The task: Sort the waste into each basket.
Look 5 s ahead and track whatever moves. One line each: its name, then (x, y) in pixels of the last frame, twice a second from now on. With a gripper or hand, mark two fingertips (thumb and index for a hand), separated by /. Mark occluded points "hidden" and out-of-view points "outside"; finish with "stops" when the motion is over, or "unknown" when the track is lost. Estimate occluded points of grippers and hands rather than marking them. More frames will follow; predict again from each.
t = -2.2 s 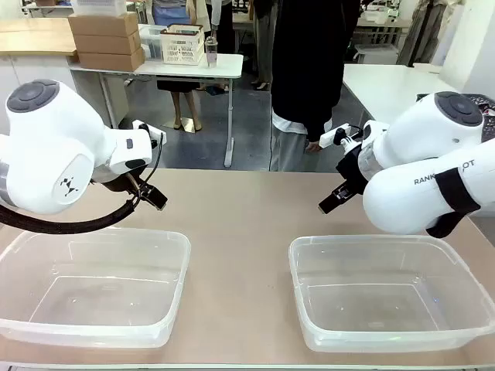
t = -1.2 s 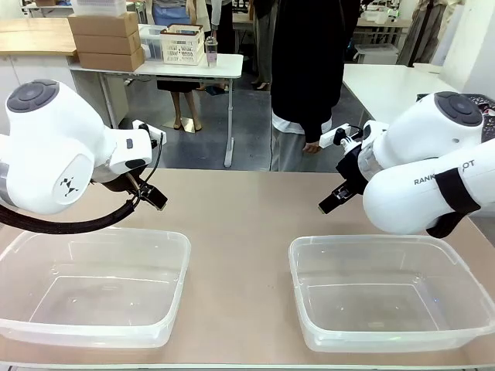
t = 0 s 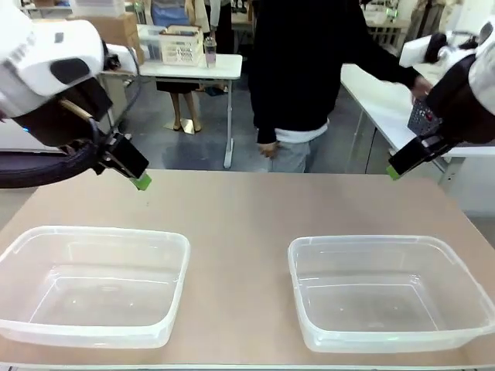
dark gray perforated basket: (459, 124) (451, 134) (434, 168) (429, 195) (429, 195) (429, 195) (429, 195) (429, 195) (429, 195) (429, 192) (429, 190)
twisted red soda can: hidden hidden (417, 167) (407, 192) (407, 192) (407, 192) hidden hidden hidden hidden hidden
dented red soda can: hidden hidden (404, 145) (400, 169) hidden hidden hidden hidden hidden hidden hidden
black and lime Pepsi can: hidden hidden (459, 187) (451, 212) (451, 212) (451, 212) (451, 212) (451, 212) hidden hidden hidden
clear plastic cup: hidden hidden (436, 170) (428, 195) (428, 195) (428, 195) hidden hidden (437, 196) hidden hidden
clear plastic bottle: hidden hidden (444, 160) (437, 188) (437, 188) (437, 188) hidden hidden (450, 199) hidden hidden
hand on the left: (275, 153)/(269, 158) (292, 143)/(292, 156) (360, 134)/(360, 157) (374, 148)/(366, 175) (403, 161)/(398, 187) (427, 180)/(431, 196) (426, 185)/(434, 197) (433, 199)/(445, 210) outside outside outside
hand on the right: (418, 98)/(428, 99) (439, 110)/(450, 108) (444, 142)/(458, 139) (443, 170)/(459, 165) (431, 161)/(443, 162) (427, 162)/(437, 165) (446, 189)/(458, 186) (456, 209)/(467, 209) outside outside outside
robot's left gripper: (144, 184)/(106, 167) (120, 128)/(102, 136) outside outside outside outside outside outside (15, 253)/outside (14, 271)/outside (36, 284)/outside
robot's right gripper: (436, 153)/(395, 172) (450, 163)/(423, 150) outside outside outside (333, 207)/(302, 174) (294, 232)/(257, 207) (206, 267)/(152, 252) (205, 265)/(156, 258) (213, 278)/(164, 272) (201, 294)/(154, 290)

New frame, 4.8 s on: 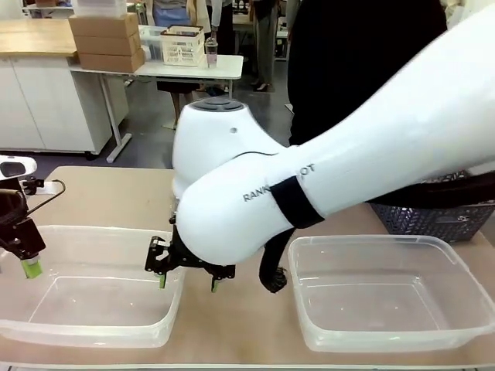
clear plastic bin: (90, 285) (90, 285) (90, 285) (93, 277) (97, 268) (111, 219) (116, 207) (166, 203) (230, 203) (251, 206) (250, 208)
twisted red soda can: hidden (424, 158) (416, 176) (413, 173) (410, 171) hidden (389, 165) (389, 168) (399, 168) hidden (419, 153)
clear plastic cup: hidden (433, 195) (422, 193) (420, 193) (419, 193) (420, 197) (421, 199) (424, 197) (419, 194) stops
hand on the left: outside (414, 161)/(402, 166) (410, 161)/(401, 169) (410, 164)/(402, 173) (410, 166)/(404, 178) (415, 174)/(416, 191) (423, 178)/(417, 197) (438, 186)/(424, 198) (404, 167)/(399, 180) (405, 166)/(402, 178) (401, 153)/(396, 165)
hand on the right: outside outside (429, 158)/(443, 160) (429, 167)/(441, 172) (429, 176)/(440, 183) (428, 178)/(444, 185) (429, 179)/(444, 184) (416, 165)/(425, 171) (410, 165)/(418, 172) (415, 158)/(428, 173) (423, 148)/(437, 169)
robot's left gripper: (30, 277)/outside (37, 282)/outside (28, 268)/(20, 267) (26, 265)/(18, 264) (23, 256)/(21, 256) (28, 209)/(26, 209) (34, 196)/(31, 196) (74, 188)/(71, 189) (160, 178)/(158, 179) (171, 184)/(168, 185) (171, 188)/(168, 189)
robot's right gripper: (209, 291)/(162, 285) (192, 293)/(156, 291) (190, 296)/(168, 295) (185, 295)/(179, 295) (192, 280)/(189, 280) (230, 217)/(226, 217) (233, 204)/(230, 204) (267, 203)/(264, 203) (339, 207)/(336, 207) (337, 213)/(335, 213) (335, 212)/(332, 212)

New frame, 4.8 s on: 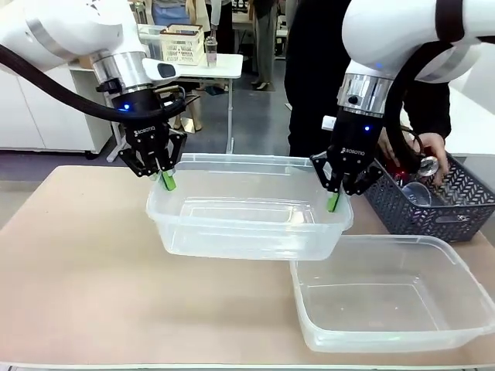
twisted red soda can: (418, 162) (421, 141) (329, 112) (249, 183) (230, 203) stops
dented red soda can: (398, 175) (398, 175) (398, 175) (392, 165) hidden (263, 104) (273, 209) (265, 207) (265, 207) (263, 208) (261, 209)
black and lime Pepsi can: hidden hidden hidden hidden hidden hidden hidden hidden (271, 160) (287, 184) (295, 200)
hand on the left: (402, 155)/(398, 165) (400, 151)/(394, 163) (327, 111)/(329, 133) (255, 175)/(243, 190) (324, 103)/(317, 128) (279, 82)/(275, 116) (273, 189)/(261, 205) (340, 101)/(336, 128) (275, 147)/(250, 170) (252, 146)/(240, 159) (237, 145)/(232, 153)
hand on the right: (424, 157)/(438, 184) (421, 134)/(436, 147) (392, 150)/(403, 165) (386, 154)/(396, 174) outside (387, 164)/(401, 183) (380, 162)/(399, 185) (396, 108)/(403, 115) (400, 118)/(402, 128) (400, 118)/(402, 128) (374, 116)/(367, 137)

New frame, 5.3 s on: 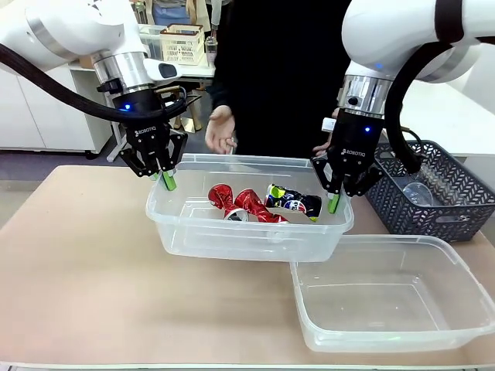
clear plastic bin: (250, 208) (247, 190) (244, 174) (241, 161) (241, 161) (242, 162) (242, 163) (242, 164) (242, 164) (242, 165) (236, 160)
twisted red soda can: (228, 203) (225, 185) (223, 170) (221, 158) (221, 158) (222, 159) (222, 161) (222, 162) (222, 162) (222, 162) (215, 158)
dented red soda can: (259, 209) (254, 192) (250, 176) (246, 163) (246, 162) (246, 163) (247, 166) (247, 166) (247, 166) (247, 167) (240, 163)
black and lime Pepsi can: (293, 202) (289, 186) (282, 172) (277, 160) (277, 159) (277, 160) (277, 162) (277, 163) (277, 163) (277, 164) (271, 159)
hand on the left: (234, 144)/(227, 152) (193, 115)/(205, 163) (193, 115)/(203, 158) (193, 114)/(202, 154) (193, 114)/(202, 153) (194, 114)/(202, 154) (195, 116)/(203, 156) (194, 117)/(203, 157) (194, 117)/(203, 157) (194, 117)/(203, 158) (186, 113)/(195, 154)
hand on the right: (335, 113)/(315, 150) (303, 117)/(291, 158) (298, 117)/(286, 156) (295, 117)/(282, 153) (294, 115)/(282, 151) (295, 116)/(283, 153) (295, 120)/(283, 155) (294, 121)/(283, 156) (294, 121)/(283, 156) (294, 121)/(283, 157) (287, 115)/(276, 152)
robot's left gripper: (171, 188)/(168, 189) (173, 173)/(170, 174) (178, 143)/(176, 144) (178, 147)/(176, 148) (178, 147)/(176, 148) (189, 140)/(164, 147) (189, 126)/(158, 135) (183, 124)/(147, 131) (184, 122)/(148, 130) (183, 121)/(148, 128) (167, 112)/(120, 114)
robot's right gripper: (335, 213)/(332, 212) (330, 195)/(327, 194) (317, 164)/(314, 164) (312, 164)/(310, 163) (312, 163)/(310, 162) (324, 158)/(296, 153) (323, 144)/(291, 136) (334, 141)/(298, 131) (333, 140)/(297, 130) (335, 139)/(299, 129) (435, 126)/(384, 124)

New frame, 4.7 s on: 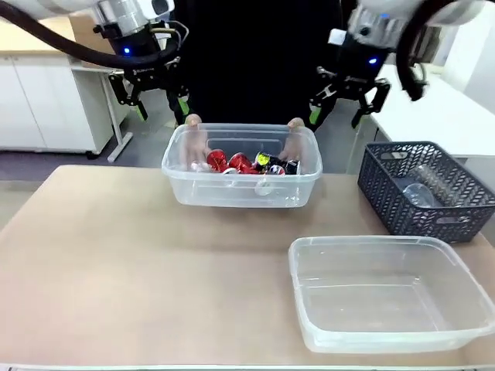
clear plastic bin: (242, 165) (232, 156) (223, 135) (174, 135) (119, 160) (79, 189) (71, 195) stops
twisted red soda can: (222, 163) (210, 155) (200, 131) hidden hidden (111, 169) stops
dented red soda can: (247, 168) (236, 159) (223, 142) hidden hidden (85, 180) stops
black and lime Pepsi can: (277, 165) (266, 155) (251, 140) hidden hidden (91, 196) stops
hand on the left: (193, 117)/(203, 158) (181, 111)/(190, 151) outside outside outside outside outside outside (391, 138)/(391, 155) (426, 184)/(427, 202) (425, 167)/(416, 194)
hand on the right: (295, 121)/(282, 158) (283, 112)/(272, 148) (276, 102)/(271, 144) outside outside outside outside outside (420, 157)/(436, 167) (421, 163)/(460, 185) (424, 171)/(446, 184)
robot's left gripper: (183, 111)/(145, 116) (161, 139)/(109, 139) (170, 174)/(119, 173) (212, 193)/(159, 197) (325, 272)/(272, 272) (328, 272)/(275, 272) (313, 303)/(264, 303) (318, 302)/(270, 303) (318, 300)/(270, 302) (311, 305)/(282, 306) (306, 305)/(288, 306)
robot's right gripper: (354, 126)/(315, 120) (481, 161)/(426, 160) (489, 193)/(433, 193) outside/(455, 231) outside outside outside/(475, 259) outside/(467, 272) (491, 285)/(449, 277) (482, 292)/(449, 286) (465, 287)/(457, 286)

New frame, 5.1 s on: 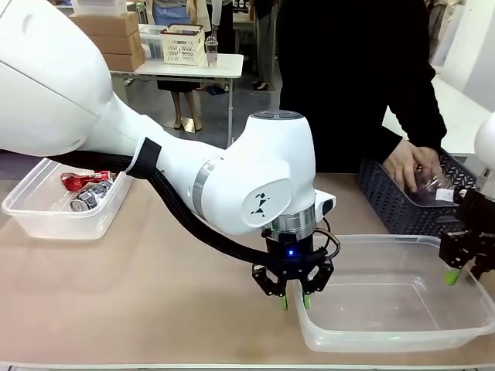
clear plastic bin: (388, 292) (388, 291) (388, 290) (317, 254) (247, 217) stops
clear plastic cup: (425, 185) (426, 190) (428, 195) (427, 187) (422, 178) (420, 185) (417, 192) (387, 159) (301, 187) (263, 207) (272, 208)
clear plastic bottle: (439, 189) (439, 192) (439, 195) (437, 196) (435, 198) (435, 198) (435, 198) (418, 174) (409, 155) hidden (247, 77)
hand on the left: (425, 162)/(414, 191) (417, 165)/(412, 188) (409, 169)/(410, 185) (416, 163)/(416, 179) (419, 159)/(418, 175) (420, 163)/(422, 179) (421, 168)/(425, 183) (388, 153)/(386, 169) (292, 144)/(290, 169) (278, 95)/(280, 121) (277, 65)/(238, 35)
hand on the right: (425, 174)/(442, 184) (427, 177)/(447, 185) (429, 180)/(452, 185) (424, 172)/(449, 186) (418, 161)/(449, 184) (426, 182)/(459, 194) (433, 202)/(470, 204) (421, 150)/(435, 159) (405, 138)/(419, 144) outside (391, 160)/(409, 182)
robot's left gripper: (298, 306)/(297, 306) (302, 302)/(300, 302) (296, 298)/(294, 298) (216, 270)/(214, 270) (141, 227)/(139, 228) (149, 231)/(147, 232) stops
robot's right gripper: (472, 287)/(450, 284) (462, 285)/(459, 285) (472, 289)/(469, 288) (436, 254)/(432, 254) (347, 209)/(344, 208) (340, 209)/(337, 209) stops

